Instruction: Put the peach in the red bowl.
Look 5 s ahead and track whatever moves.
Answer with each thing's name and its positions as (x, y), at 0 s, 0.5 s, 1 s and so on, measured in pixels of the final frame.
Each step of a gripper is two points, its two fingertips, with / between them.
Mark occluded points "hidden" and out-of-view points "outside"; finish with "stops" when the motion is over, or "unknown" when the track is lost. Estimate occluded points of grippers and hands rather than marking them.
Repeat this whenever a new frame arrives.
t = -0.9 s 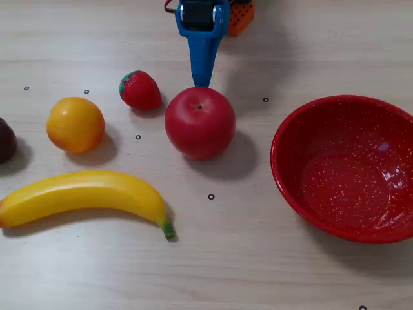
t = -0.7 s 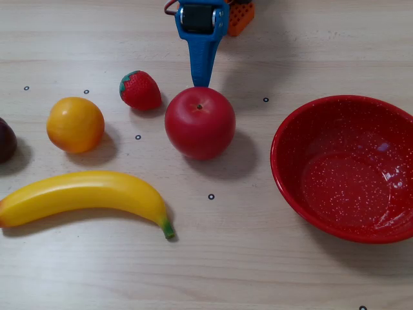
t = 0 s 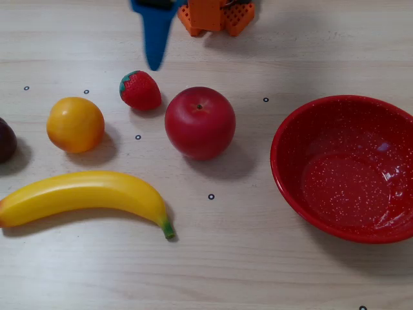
yellow-orange peach: (75, 125) (75, 125) (75, 125) (75, 123) (75, 113) (72, 118) (70, 120) (68, 119) (163, 118) (282, 117) (373, 119)
blue gripper: (154, 69)/(156, 67) (91, 92)/(99, 72) (54, 106)/(66, 70) (58, 114)/(69, 71) (68, 134)/(78, 93) (66, 140)/(75, 98) (66, 142)/(73, 100) (60, 142)/(72, 99) (167, 139)/(156, 99) (304, 135)/(261, 98) (410, 136)/(343, 101)

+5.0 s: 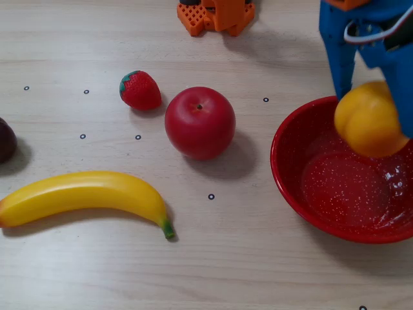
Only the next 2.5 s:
yellow-orange peach: (373, 119) (361, 185) (350, 182) (353, 182) (355, 183) (356, 183)
blue gripper: (410, 136)/(343, 101) (383, 133)/(329, 105) (308, 79)/(297, 74) (244, 66)/(240, 61) (194, 59)/(195, 56) (193, 81)/(194, 78)

